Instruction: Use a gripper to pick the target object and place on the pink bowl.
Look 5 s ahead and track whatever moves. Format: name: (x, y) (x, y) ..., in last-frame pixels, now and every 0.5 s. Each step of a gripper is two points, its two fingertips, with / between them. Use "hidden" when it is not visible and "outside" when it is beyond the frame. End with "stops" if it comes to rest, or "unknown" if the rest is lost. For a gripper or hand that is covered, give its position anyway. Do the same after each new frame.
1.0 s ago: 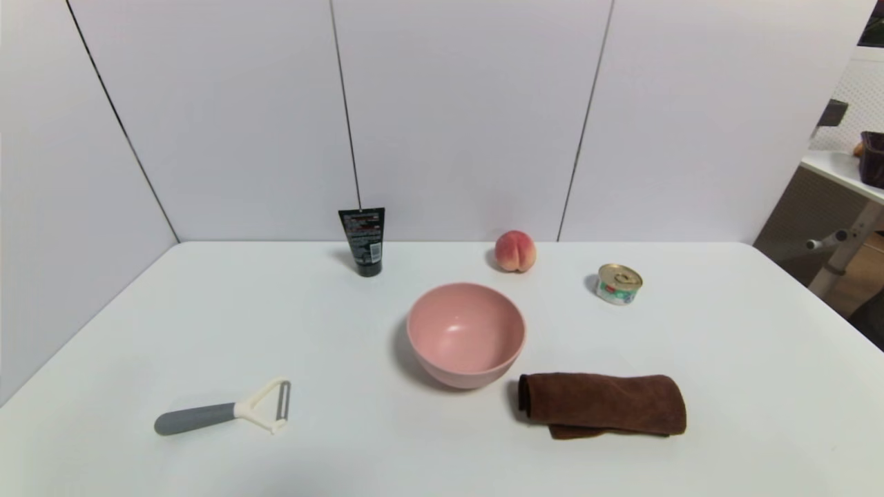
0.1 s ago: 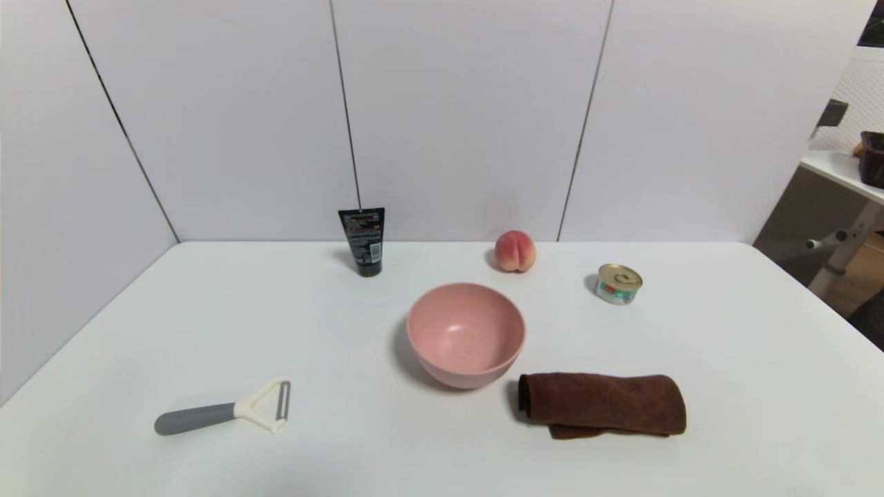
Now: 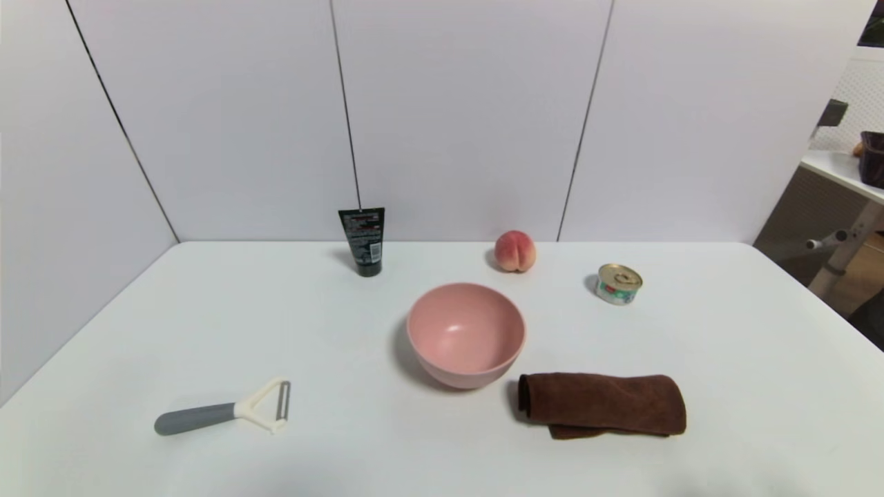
rolled brown towel: (602, 405) (602, 405) (602, 405) (602, 405) (602, 405) (602, 405) (602, 405) (599, 397) (595, 388) (551, 330) (506, 272)
robot's right gripper: outside (815, 353)/(878, 306) (748, 398)/(765, 317) (703, 450)/(683, 344) (633, 446)/(616, 355) (614, 447)/(601, 366) (616, 452)/(603, 372) (612, 430)/(604, 382) (606, 396)/(604, 382) (604, 315)/(604, 300) (525, 272)/(526, 259)

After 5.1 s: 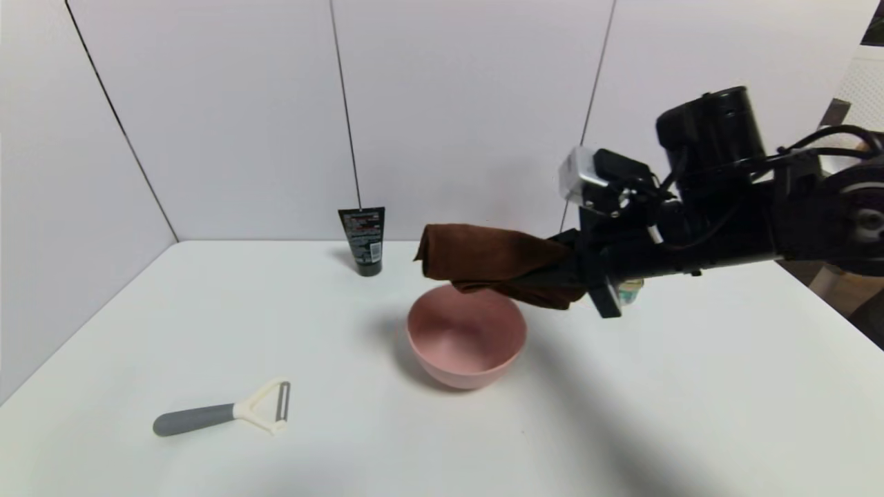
rolled brown towel: (500, 264) (441, 292) (432, 298) (440, 307) (445, 318) stops
robot's right gripper: (510, 278)/(511, 265) (449, 303)/(451, 290) (442, 310)/(444, 299) (451, 326)/(456, 299) (455, 335)/(464, 289) (489, 293)/(504, 242) (693, 320)/(716, 258) (837, 446)/outside outside outside outside

